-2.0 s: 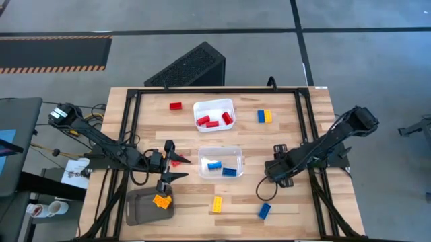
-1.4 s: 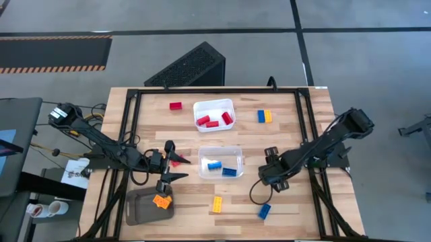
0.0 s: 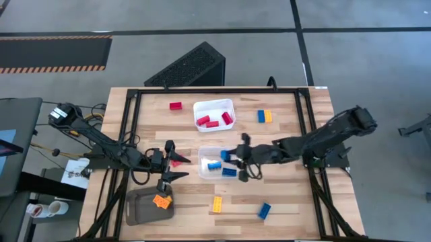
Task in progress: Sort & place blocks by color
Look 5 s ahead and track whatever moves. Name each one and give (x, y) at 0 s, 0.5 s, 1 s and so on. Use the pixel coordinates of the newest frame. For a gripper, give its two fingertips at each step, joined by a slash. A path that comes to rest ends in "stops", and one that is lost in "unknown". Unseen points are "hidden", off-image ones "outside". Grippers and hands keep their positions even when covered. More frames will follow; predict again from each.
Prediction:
blue block: (225, 155) (223, 160) (225, 169) (213, 174) stops
yellow block: (268, 116) (268, 116) (268, 116) (268, 116) hidden hidden hidden (274, 135) (275, 136) hidden hidden
robot's right gripper: (225, 160)/(226, 155) (224, 164)/(225, 159) (226, 171)/(228, 160) (230, 148)/(235, 138) (256, 119)/(264, 114) (266, 114)/(275, 111) (270, 122)/(279, 119) (269, 124)/(278, 121) (270, 137)/(278, 131) (271, 142)/(277, 137) (259, 143)/(262, 141)

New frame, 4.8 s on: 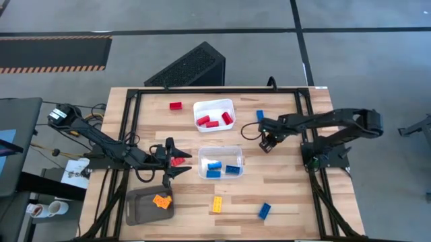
yellow block: hidden (235, 146) (225, 154) (217, 160) (214, 162) (214, 162) (206, 165) (168, 193) (156, 208) stops
robot's left gripper: (192, 157)/(192, 167) (192, 158)/(192, 169) (203, 160)/(202, 172) (214, 155)/(216, 168) (218, 155)/(219, 166) (219, 160)/(219, 165) (214, 163)/(214, 168) (177, 193)/(176, 199) (163, 203)/(163, 208) (161, 201)/(160, 213) (172, 158)/(175, 169)
robot's right gripper: (269, 142)/(272, 140) (239, 149)/(241, 146) (223, 161)/(224, 157) (215, 167)/(215, 163) (214, 169)/(214, 165) (214, 170)/(215, 165) (215, 175)/(215, 164) (220, 173)/(219, 160) (218, 172)/(218, 159) stops

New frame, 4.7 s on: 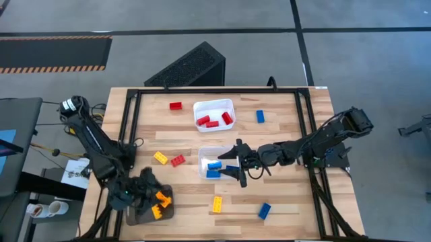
red block: (178, 161) (178, 161) (178, 161) (178, 161) (178, 161) (178, 161) (178, 160) (180, 158) (187, 156) (193, 147) hidden
robot's left gripper: (165, 190)/(165, 201) (175, 151)/(179, 160) (180, 148)/(183, 157) (185, 153)/(187, 162) (180, 151)/(183, 159) (179, 153)/(183, 162) (178, 151)/(183, 160) (182, 154)/(184, 157) (192, 154)/(194, 158) (198, 138)/(199, 142) (208, 121)/(210, 125)

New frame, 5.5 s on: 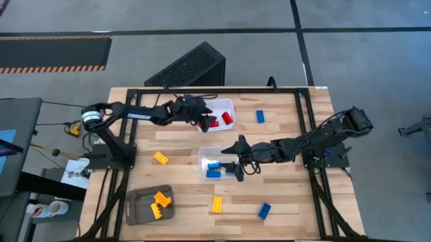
blue block: (260, 116) (260, 116) (260, 116) (260, 116) hidden hidden hidden hidden hidden (224, 161) (224, 161)
robot's left gripper: (213, 112)/(216, 118) (209, 104)/(212, 110) (188, 123)/(189, 128) (183, 139)/(184, 144) (188, 149)/(188, 154) (189, 150)/(189, 155) (189, 151)/(189, 156) (189, 151)/(189, 156) (189, 151)/(189, 156) (190, 150)/(190, 155) (173, 149)/(175, 155)
robot's right gripper: (219, 164)/(221, 152) (220, 164)/(222, 153) (230, 151)/(236, 141) (246, 123)/(256, 118) (254, 120)/(264, 116) (254, 122)/(262, 118) (254, 126)/(257, 123) (232, 158)/(234, 154) (229, 162)/(232, 155) (229, 168)/(232, 156) (230, 166)/(234, 153)

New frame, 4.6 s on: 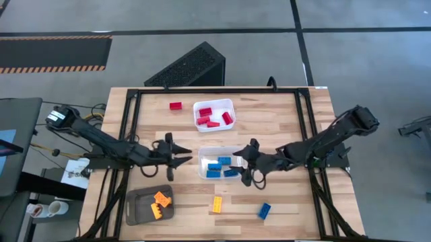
yellow block: hidden hidden (160, 157) (160, 157) hidden hidden hidden hidden (145, 214) stops
robot's left gripper: (192, 152)/(192, 157) (168, 150)/(170, 158) (157, 148)/(160, 160) (158, 148)/(157, 160) (161, 154)/(158, 163) (157, 155)/(157, 160) (158, 194)/(159, 198) (149, 205)/(150, 218) (175, 182)/(175, 196) (193, 171)/(193, 183) (195, 164)/(193, 177)
robot's right gripper: (229, 167)/(233, 155) (230, 166)/(234, 153) (229, 165)/(233, 152) (229, 164)/(233, 152) (230, 165)/(233, 153) (230, 165)/(233, 153) (230, 167)/(234, 154) (230, 166)/(233, 154) (229, 166)/(233, 153) (232, 174)/(234, 161) (263, 207)/(258, 194)

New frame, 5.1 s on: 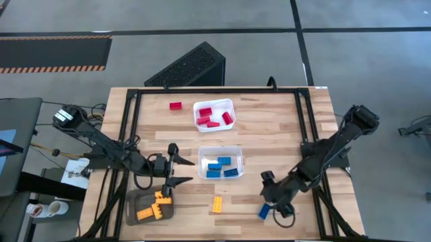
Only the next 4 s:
blue block: (265, 211) (265, 211) (258, 203) (237, 175) (226, 164) stops
robot's left gripper: (195, 165)/(194, 177) (195, 165)/(194, 178) (195, 166)/(194, 178) (195, 166)/(194, 178) (196, 165)/(195, 177) (196, 165)/(195, 176) (180, 112)/(184, 121) (175, 101)/(180, 109) (173, 99)/(178, 108)
robot's right gripper: (267, 209)/(261, 196) (271, 215)/(263, 203) (267, 209)/(264, 204) (235, 168)/(235, 163) (227, 167)/(229, 157) (228, 175)/(228, 166) (230, 176)/(230, 169) stops

